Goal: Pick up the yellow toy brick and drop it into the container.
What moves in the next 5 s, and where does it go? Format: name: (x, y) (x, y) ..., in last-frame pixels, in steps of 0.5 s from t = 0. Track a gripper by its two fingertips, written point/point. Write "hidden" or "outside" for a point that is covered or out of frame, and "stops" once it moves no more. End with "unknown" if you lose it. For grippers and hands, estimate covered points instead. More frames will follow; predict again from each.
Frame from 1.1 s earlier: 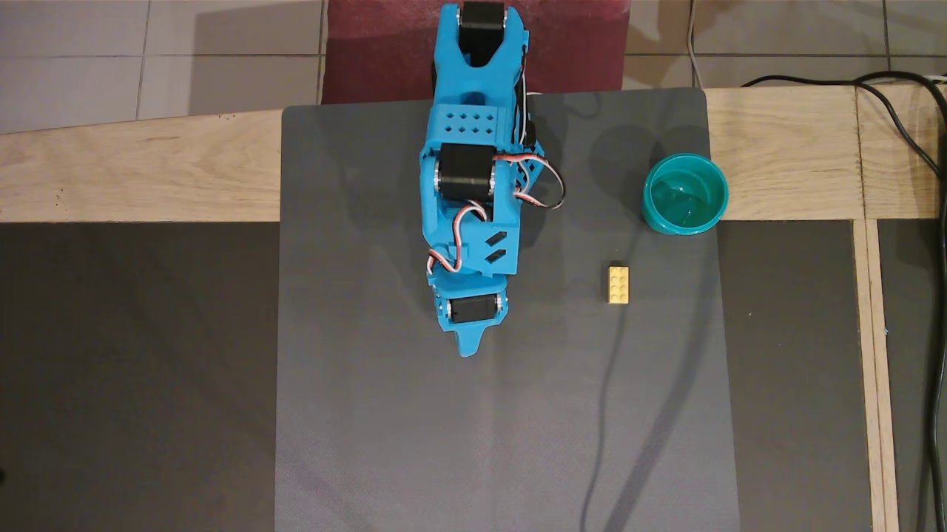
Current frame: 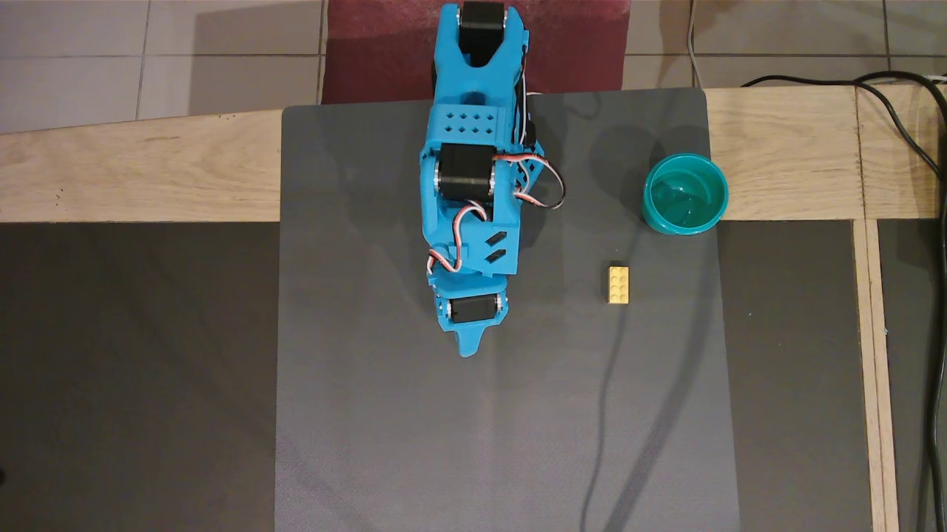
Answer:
blue robot gripper: (468, 350)/(468, 356) (478, 346)/(480, 351) (489, 342)/(492, 345) (500, 338)/(505, 340) (541, 308)/(547, 308) (582, 277)/(589, 277) (597, 264)/(614, 266) (596, 263)/(675, 272) (595, 272)/(664, 273) (595, 276)/(651, 275) (606, 281)/(629, 281)

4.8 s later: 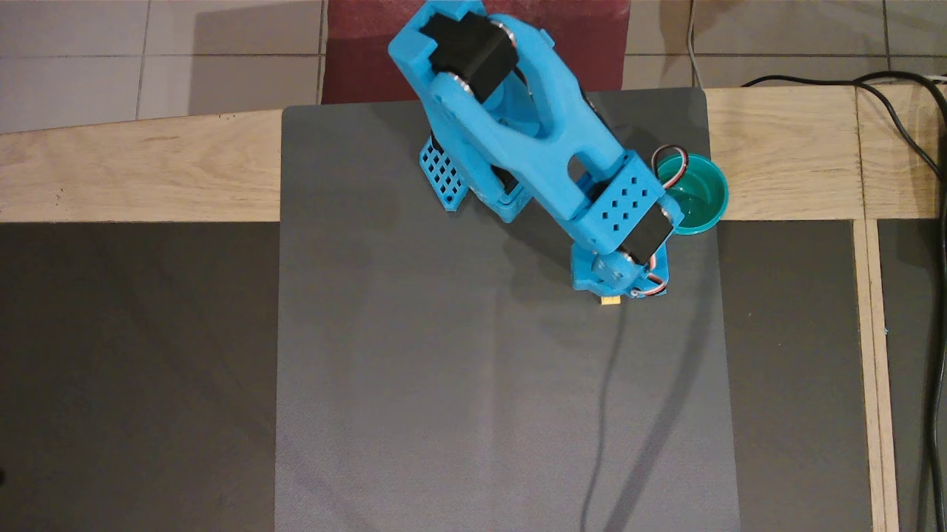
yellow toy brick: (611, 285) (627, 293) (660, 236) (683, 203) (684, 185) (669, 205) stops
blue robot gripper: (599, 278)/(621, 278) (616, 287)/(639, 285) (645, 223)/(670, 217) (666, 197)/(689, 185) (670, 177)/(698, 164) (650, 201)/(687, 187) (549, 277)/(565, 274) (468, 337)/(469, 343) stops

